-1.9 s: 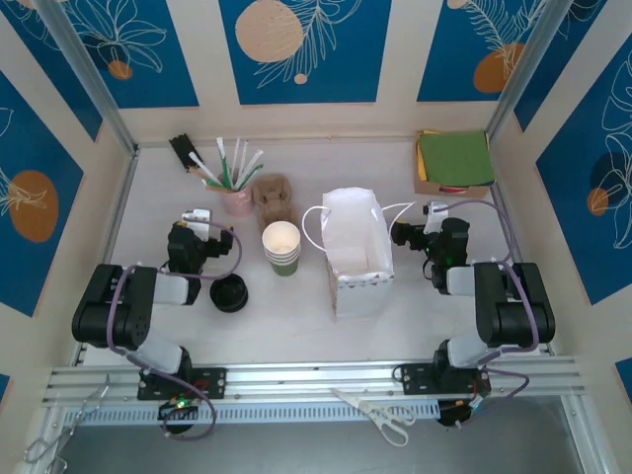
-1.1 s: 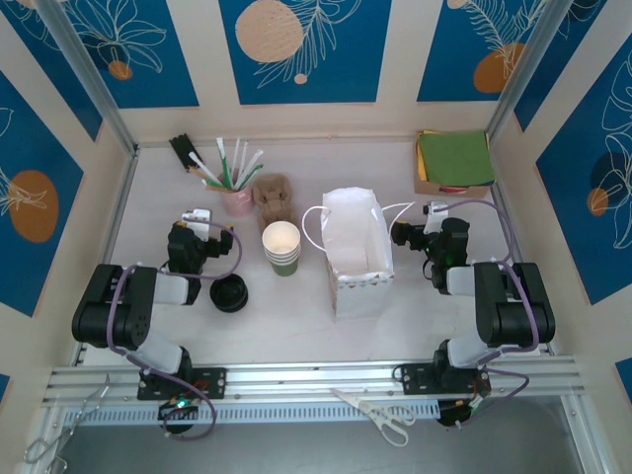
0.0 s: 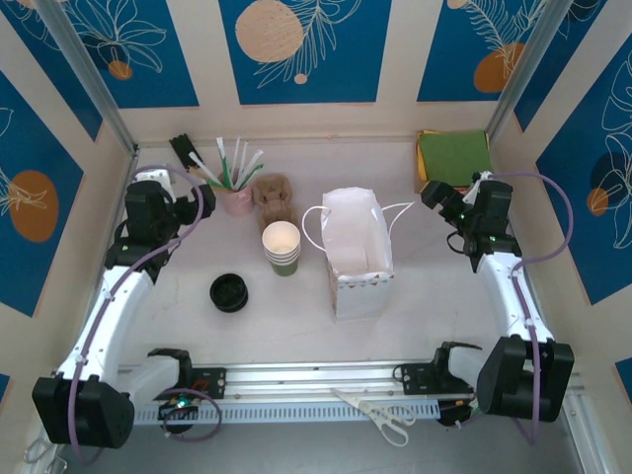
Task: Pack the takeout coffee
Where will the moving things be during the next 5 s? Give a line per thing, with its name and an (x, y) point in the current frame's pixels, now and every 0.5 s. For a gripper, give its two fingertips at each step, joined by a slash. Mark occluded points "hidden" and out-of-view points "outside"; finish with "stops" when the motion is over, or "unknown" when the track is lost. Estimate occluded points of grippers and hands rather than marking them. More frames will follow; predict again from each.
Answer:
white paper bag: (357, 251) (357, 251) (354, 250) (350, 248) (349, 247) (350, 247) (352, 228) (362, 175) (356, 167) (350, 160) (349, 160)
robot's left gripper: (168, 200)/(204, 190) (198, 239)/(232, 230) (204, 253)/(239, 245) (207, 248)/(241, 240) (213, 243)/(247, 235) (217, 244)/(250, 236) (220, 238)/(253, 230) (225, 231)/(259, 225) (229, 227)/(262, 221) (229, 227)/(263, 220) (220, 233)/(255, 226)
robot's right gripper: (430, 189)/(456, 207) (388, 202)/(419, 210) (368, 251)/(392, 251) (381, 239)/(402, 240) (380, 236)/(402, 238) (376, 232)/(390, 232) (385, 211)/(386, 211) (397, 161)/(397, 161) (392, 144)/(395, 144) (379, 136)/(396, 140) (343, 159)/(381, 157)

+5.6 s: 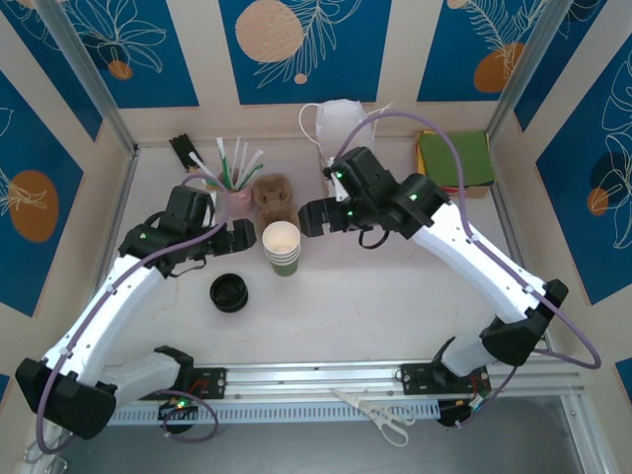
green paper cup: (281, 242) (281, 242) (281, 242) (281, 242) (281, 242) (281, 243) (283, 237) (300, 224) (319, 248) (335, 277) (334, 279)
robot's left gripper: (214, 243)/(250, 235) (199, 261)/(236, 252) (193, 268)/(230, 258) (197, 266)/(234, 257) (200, 265)/(236, 256) (201, 264)/(237, 257) (203, 261)/(240, 253) (214, 249)/(249, 241) (237, 244)/(270, 239) (239, 245)/(272, 241) (236, 250)/(270, 246)
robot's right gripper: (309, 220)/(347, 212) (286, 239)/(317, 232) (288, 233)/(302, 231) (291, 236)/(303, 234) (295, 236)/(304, 234) (300, 235)/(300, 235) (298, 230)/(298, 230) (311, 214)/(311, 214) (354, 257)/(354, 257) (355, 271)/(355, 271) (349, 274)/(359, 275)

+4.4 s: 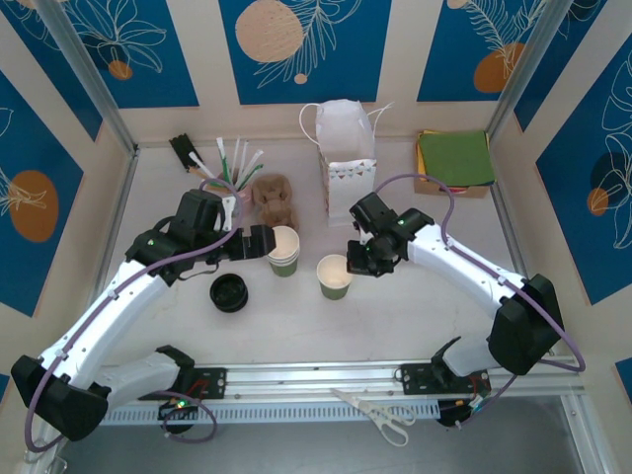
black plastic lid: (228, 290) (228, 290) (228, 290) (228, 290) (228, 290) (228, 290) (229, 291) (228, 289) (231, 271) (252, 241) (283, 207)
robot's left gripper: (239, 245)/(272, 241) (238, 249)/(271, 245) (227, 265)/(258, 261) (223, 278)/(245, 272) (231, 286)/(244, 283) (238, 290)/(246, 288) (243, 290)/(247, 289) (243, 285)/(245, 285) (245, 269)/(246, 269) (266, 234)/(266, 234) (293, 199)/(293, 199)
robot's right gripper: (355, 270)/(355, 270) (351, 274)/(356, 274) (329, 262)/(353, 261) (316, 257)/(352, 252) (317, 261)/(351, 255) (317, 263)/(351, 257) (318, 266)/(353, 260) (319, 265)/(353, 259) (318, 259)/(352, 254) (318, 242)/(348, 241) (325, 205)/(338, 215)

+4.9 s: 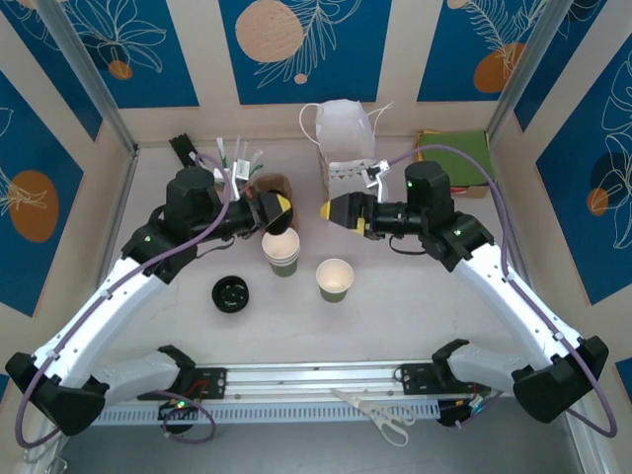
black plastic lid: (278, 213) (305, 184) (318, 173) (320, 170) (322, 166) (324, 164) (329, 170) (335, 190) (329, 223) (322, 256) (327, 266)
robot's left gripper: (288, 206)/(288, 206) (311, 176)/(311, 176) (323, 165)/(323, 165) (325, 160)/(325, 160) (327, 157)/(327, 157) (327, 155)/(327, 155) (327, 162)/(327, 152) (301, 185)/(313, 172) (279, 220)/(307, 210) (262, 229)/(295, 223) (255, 233)/(288, 226)
robot's right gripper: (322, 212)/(339, 220) (328, 181)/(330, 197) (328, 162)/(325, 182) (331, 159)/(326, 180) (331, 154)/(324, 176) (333, 154)/(326, 174) (336, 157)/(331, 176) (339, 183)/(342, 198) (329, 223)/(342, 228) (321, 261)/(339, 253) (326, 278)/(345, 265)

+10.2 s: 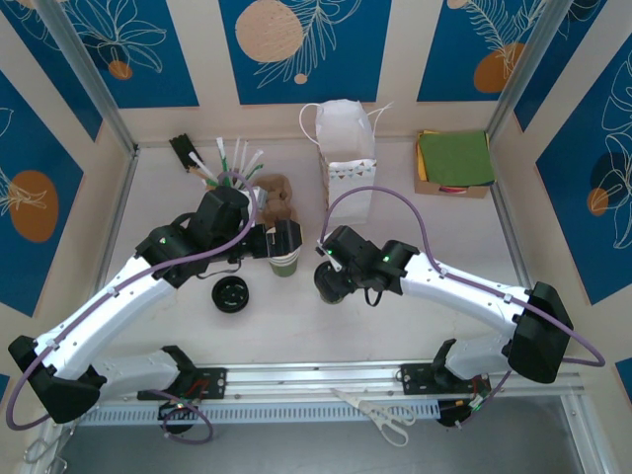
robot's left gripper: (264, 239)/(298, 236) (265, 240)/(299, 236) (264, 244)/(298, 240) (264, 245)/(298, 242) (264, 245)/(298, 242) (263, 248)/(298, 245) stops

